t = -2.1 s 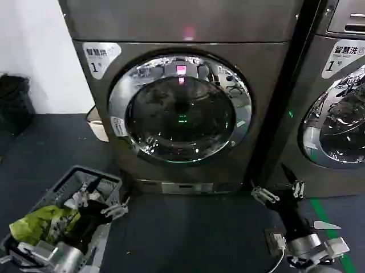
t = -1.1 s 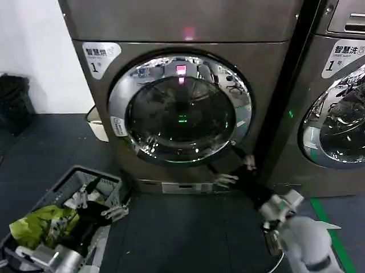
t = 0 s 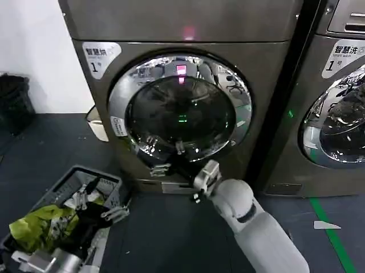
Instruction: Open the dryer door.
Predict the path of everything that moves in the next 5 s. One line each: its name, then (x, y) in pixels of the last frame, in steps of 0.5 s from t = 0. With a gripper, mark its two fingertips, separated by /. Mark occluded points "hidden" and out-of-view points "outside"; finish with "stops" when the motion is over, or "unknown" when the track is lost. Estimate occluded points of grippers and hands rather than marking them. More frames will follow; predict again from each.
round chrome and glass dryer door: (180, 109) (180, 109) (180, 109) (180, 110) (180, 110) (178, 115) (176, 121) (173, 126) (172, 135) (177, 142) (181, 146)
left gripper: (100, 177)/(133, 192) (100, 177)/(133, 192) (100, 177)/(133, 193) (99, 177)/(132, 193) (98, 177)/(131, 192) (89, 177)/(120, 187) (64, 172)/(97, 179) (63, 169)/(92, 176) (69, 163)/(97, 172) (87, 159)/(112, 171) (111, 157)/(133, 175)
right gripper: (137, 156)/(167, 136) (128, 152)/(154, 131) (118, 147)/(141, 125) (112, 148)/(132, 124) (108, 151)/(127, 127) (102, 166)/(123, 136) (105, 182)/(121, 145) (106, 196)/(121, 157) (118, 221)/(125, 173) (142, 225)/(145, 176) (171, 215)/(175, 174)

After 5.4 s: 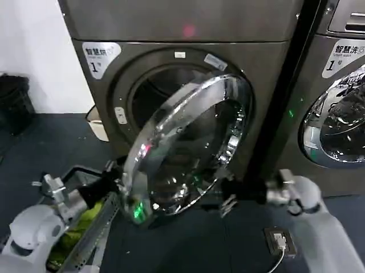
round chrome and glass dryer door: (184, 149) (203, 164) (236, 174) (280, 182) (306, 181) (315, 162) (318, 153) (316, 144) (316, 142) stops
left gripper: (130, 155)/(149, 177) (160, 167)/(176, 198) (194, 176)/(209, 209) (230, 183)/(248, 215) (262, 180)/(281, 213) (292, 173)/(315, 204) (303, 164)/(327, 193) (298, 154)/(321, 180) (299, 147)/(323, 173) (294, 140)/(319, 168) (257, 141)/(278, 170)
right gripper: (195, 207)/(198, 172) (252, 176)/(269, 149) outside outside outside outside outside outside outside outside outside

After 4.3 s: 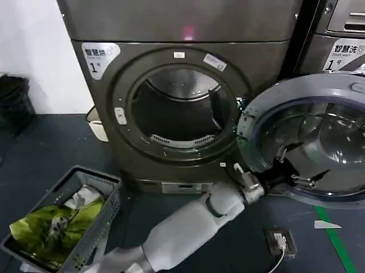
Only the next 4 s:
left gripper: (304, 142)/(330, 169) (279, 137)/(302, 166) (224, 147)/(241, 177) (170, 158)/(180, 188) (119, 171)/(125, 196) (87, 185)/(86, 210) (65, 197)/(56, 225) (60, 196)/(48, 225) (56, 194)/(45, 223)

